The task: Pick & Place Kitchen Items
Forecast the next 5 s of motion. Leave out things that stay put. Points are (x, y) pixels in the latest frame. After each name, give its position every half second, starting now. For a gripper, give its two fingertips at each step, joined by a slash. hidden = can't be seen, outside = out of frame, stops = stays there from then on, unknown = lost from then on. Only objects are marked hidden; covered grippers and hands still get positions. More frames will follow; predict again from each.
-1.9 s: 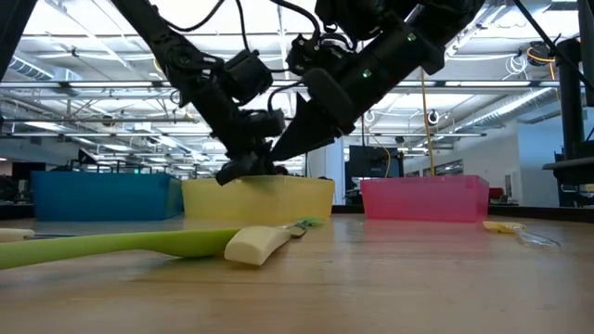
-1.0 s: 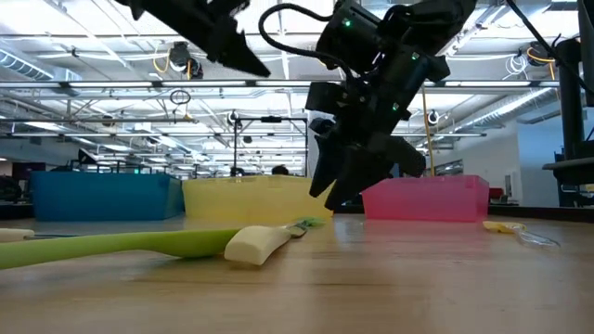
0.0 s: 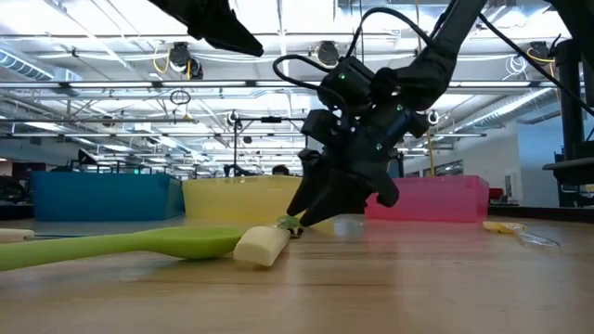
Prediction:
green spatula with clear handle: (280, 225) (270, 224) (263, 224) (261, 224) (261, 224) (261, 224) (261, 224) (262, 224) (265, 225) (264, 225) (253, 224)
robot's left gripper: (265, 55)/(263, 51) (261, 59)/(259, 56) (219, 112)/(224, 101) (210, 168)/(214, 155) (224, 203)/(226, 188) (219, 206)/(221, 189) (218, 143)/(216, 121) (207, 126)/(203, 107) (201, 135)/(195, 117) (199, 139)/(193, 122) (199, 141)/(194, 125)
robot's right gripper: (312, 229)/(299, 219) (315, 233)/(313, 231) (301, 225)/(300, 224) (283, 212)/(283, 212) (266, 213)/(266, 213) (260, 182)/(259, 180) (247, 188)/(239, 179) (250, 213)/(238, 203) (277, 212)/(261, 204) (272, 230)/(255, 220) (251, 233)/(249, 231)

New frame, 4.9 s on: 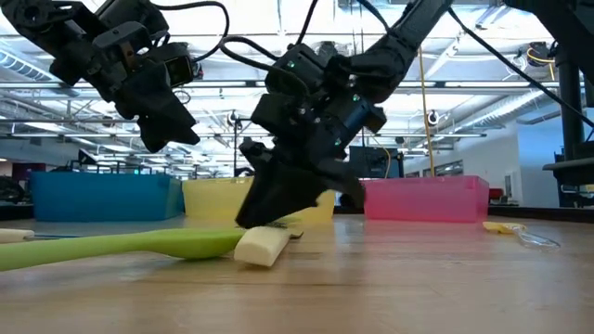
green spatula with clear handle: (256, 225) (241, 224) (241, 224) (243, 224) (247, 224) (251, 224) (257, 224) (261, 225) (255, 225) (239, 225) (234, 224)
robot's left gripper: (199, 141)/(194, 125) (193, 155)/(189, 141) (207, 179)/(197, 172) (227, 182)/(220, 178) (245, 181)/(242, 176) (245, 231)/(247, 233) (254, 206)/(256, 203) (268, 221)/(276, 217) (243, 242)/(251, 245) (229, 238)/(234, 244) (234, 240)/(234, 241)
robot's right gripper: (262, 238)/(256, 234) (234, 217)/(234, 217) (227, 197)/(223, 194) (257, 139)/(254, 135) (253, 118)/(255, 120) (265, 139)/(267, 143) (281, 161)/(285, 162) (287, 169)/(291, 171) (290, 172)/(293, 173) (286, 166)/(289, 168) (282, 159)/(285, 162)

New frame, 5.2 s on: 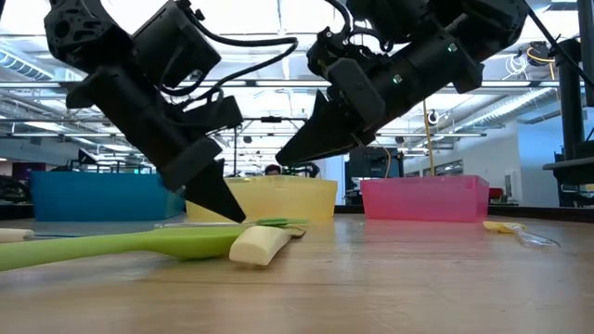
green spatula with clear handle: (234, 224) (234, 224) (234, 225) (232, 186) (230, 148) (231, 120) (247, 135) (262, 163) (270, 190) hidden hidden
robot's left gripper: (235, 227)/(235, 227) (234, 225)/(235, 226) (235, 225)/(235, 225) (237, 223)/(237, 224) (214, 166)/(214, 166) (190, 109)/(190, 109) (187, 110)/(187, 110) (188, 107)/(189, 107) (185, 111)/(185, 111) (182, 116)/(183, 116) (181, 119)/(181, 119)
robot's right gripper: (281, 157)/(284, 160) (294, 216)/(299, 210) (298, 228)/(303, 228) (304, 235)/(304, 235) (281, 192)/(281, 192) (275, 118)/(275, 118) (297, 150)/(298, 150) (291, 158)/(291, 157) (290, 182)/(294, 181) (269, 163)/(278, 160) (255, 124)/(264, 127)

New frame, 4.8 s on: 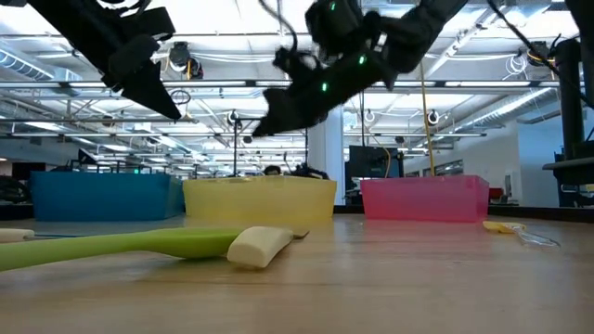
yellow spatula with clear handle: (520, 233) (520, 233) (520, 233) (520, 233) (521, 233) (519, 218) (490, 230) (487, 228) (487, 218) (493, 224) (495, 223)
robot's right gripper: (257, 136)/(266, 135) (288, 141)/(298, 146) (420, 148)/(435, 151) (481, 171)/(508, 172) (494, 222)/(526, 226) (470, 214)/(486, 216) (444, 222)/(445, 222) (422, 212)/(432, 215) (405, 221)/(416, 220) (408, 220)/(416, 214) (419, 225)/(422, 223)

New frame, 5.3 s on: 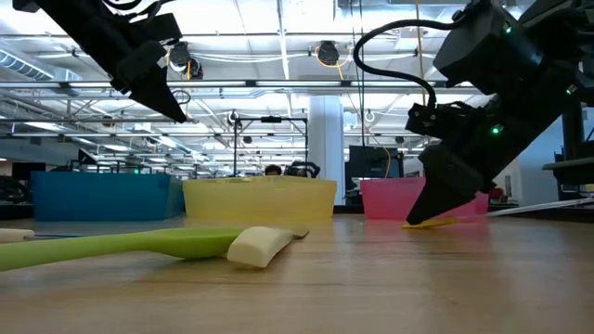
yellow spatula with clear handle: (494, 214) (480, 217) (469, 220) (476, 224) (482, 221) (444, 186) (391, 154) (344, 138) (297, 122) (284, 149) (278, 187)
robot's right gripper: (421, 225)/(421, 225) (407, 197)/(410, 196) (453, 225)/(446, 215) (478, 260)/(470, 251) (471, 256)/(468, 254) (405, 199)/(405, 200) (324, 94)/(325, 95) (295, 76)/(296, 77) (259, 105)/(261, 105) (261, 163)/(263, 163) (256, 164)/(262, 163)

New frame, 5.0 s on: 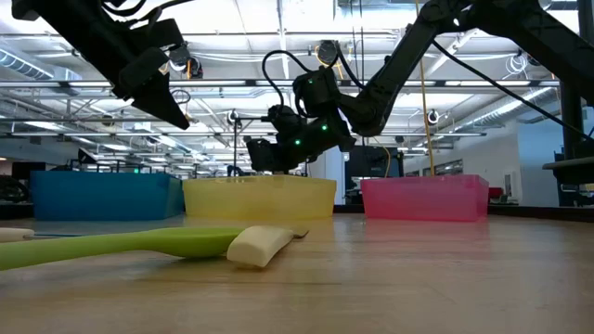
cream-handled metal utensil: (264, 244) (264, 244) (264, 244) (264, 244) (264, 244) (264, 244) (264, 244) (264, 244) (270, 245) (276, 245) (280, 246)
robot's left gripper: (190, 129)/(190, 129) (189, 129)/(190, 129) (189, 129)/(190, 129) (189, 131)/(189, 131) (179, 129)/(179, 129) (169, 114)/(169, 113) (165, 112)/(165, 111) (182, 101)/(182, 100) (194, 96)/(194, 95) stops
robot's right gripper: (256, 164)/(262, 163) (255, 164)/(263, 163) (250, 150)/(259, 150) (235, 123)/(247, 122) (218, 133)/(233, 130) (220, 149)/(223, 154) (249, 174)/(249, 188) (254, 187)/(255, 196) (253, 247)/(253, 242) (266, 256)/(263, 250) (261, 251)/(260, 249)

